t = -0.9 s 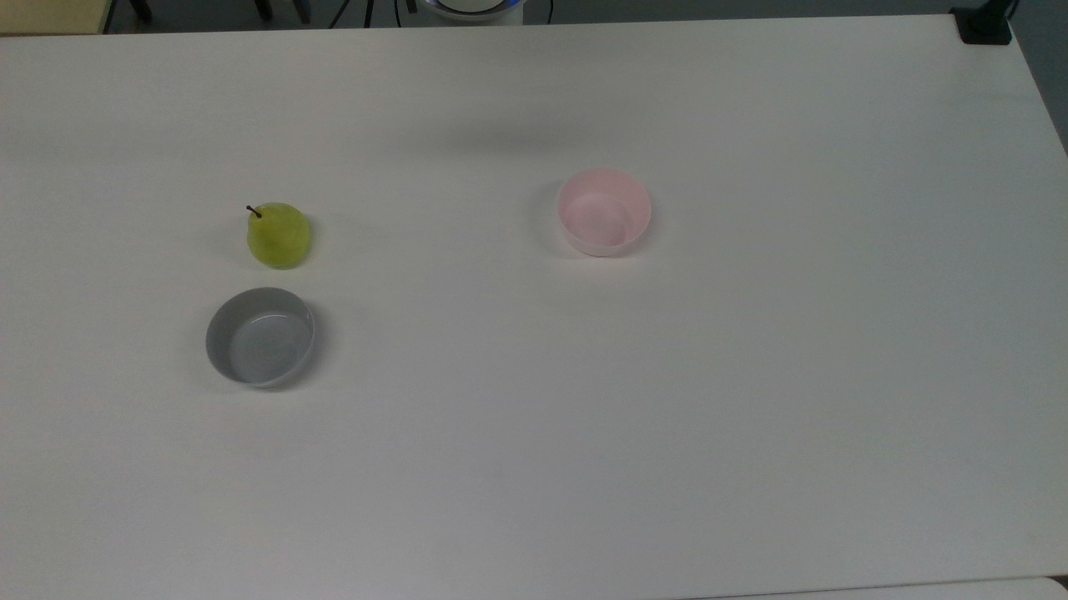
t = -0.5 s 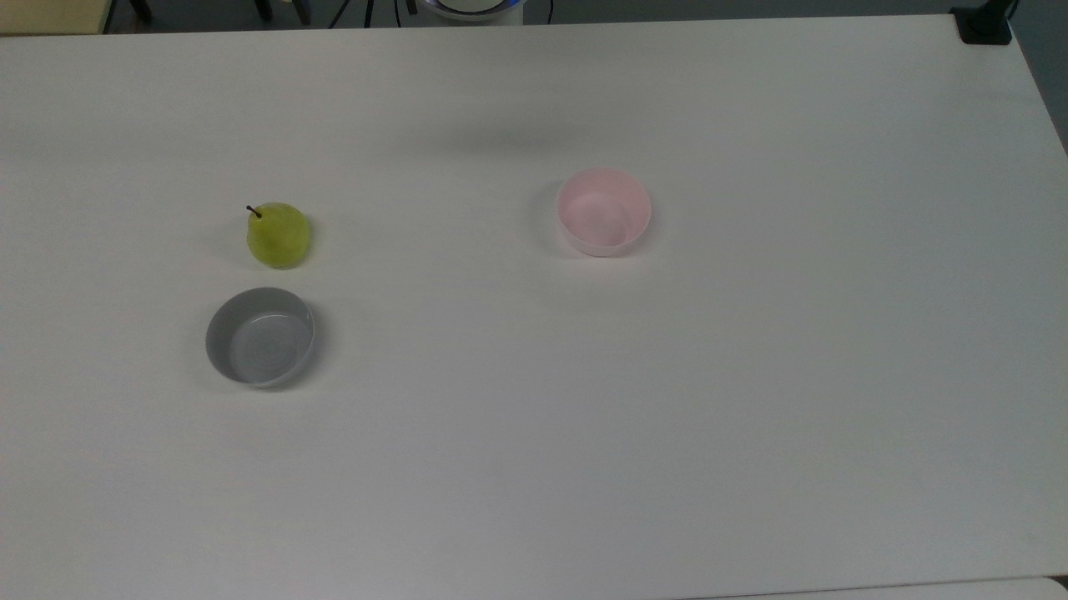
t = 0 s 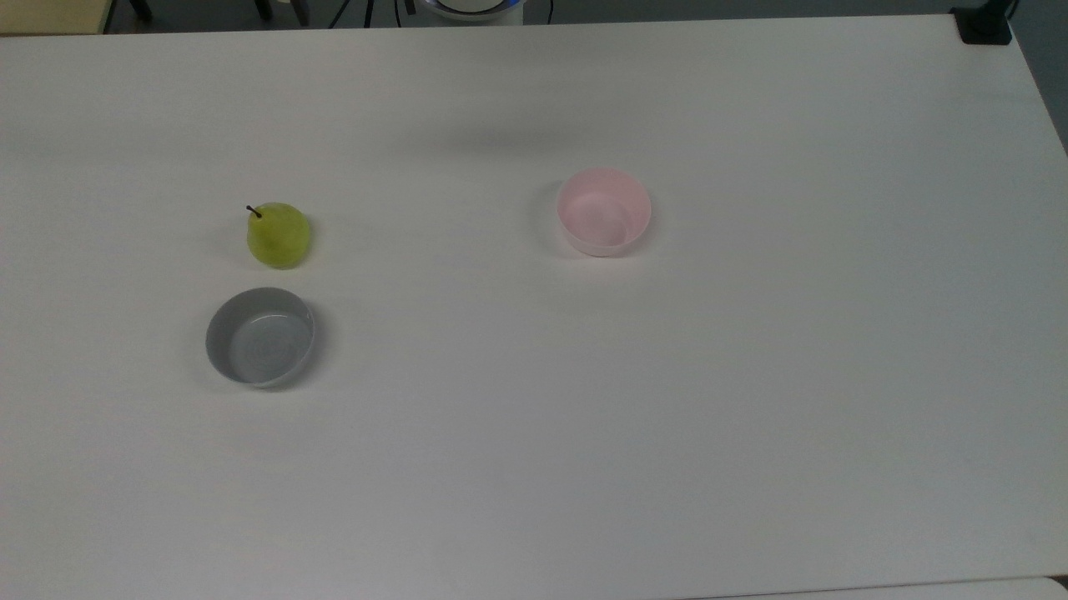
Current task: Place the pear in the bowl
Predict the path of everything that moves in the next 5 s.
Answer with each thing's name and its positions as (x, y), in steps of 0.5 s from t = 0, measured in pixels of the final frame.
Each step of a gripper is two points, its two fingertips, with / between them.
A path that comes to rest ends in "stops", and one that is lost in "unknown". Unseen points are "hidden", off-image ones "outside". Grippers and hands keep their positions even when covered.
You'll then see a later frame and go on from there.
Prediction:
green pear: (279, 235) (279, 235) (279, 235) (279, 235) (279, 235) (279, 235) (281, 228) (266, 175) (256, 107) (312, 76) (449, 80)
black robot gripper: outside outside (155, 43)/(262, 28) (184, 153)/(277, 143) (211, 206)/(295, 203) (240, 237)/(314, 232) (247, 231)/(306, 228) (230, 179)/(296, 173) (219, 114)/(290, 106) (274, 84)/(349, 74) (414, 90)/(482, 77)

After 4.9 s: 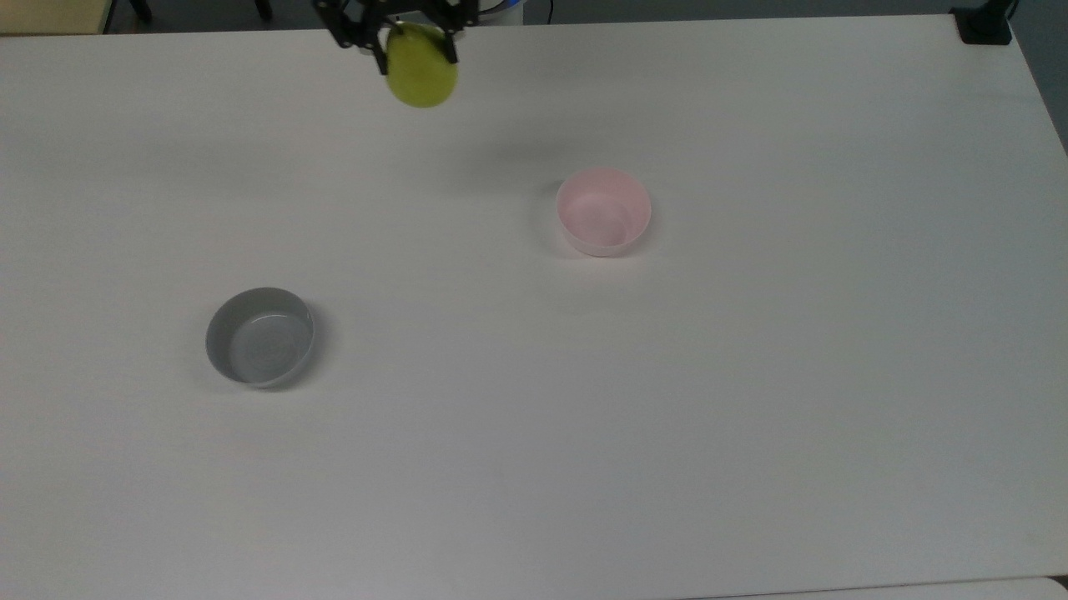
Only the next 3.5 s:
green pear: (420, 65) (546, 131) (595, 200) (602, 210) stops
black robot gripper: (384, 75)/(454, 62) (516, 139)/(578, 128) (566, 207)/(623, 195) (576, 216)/(631, 205) (575, 217)/(637, 208) (548, 184)/(627, 177) (476, 111)/(566, 114) (395, 52)/(494, 65)

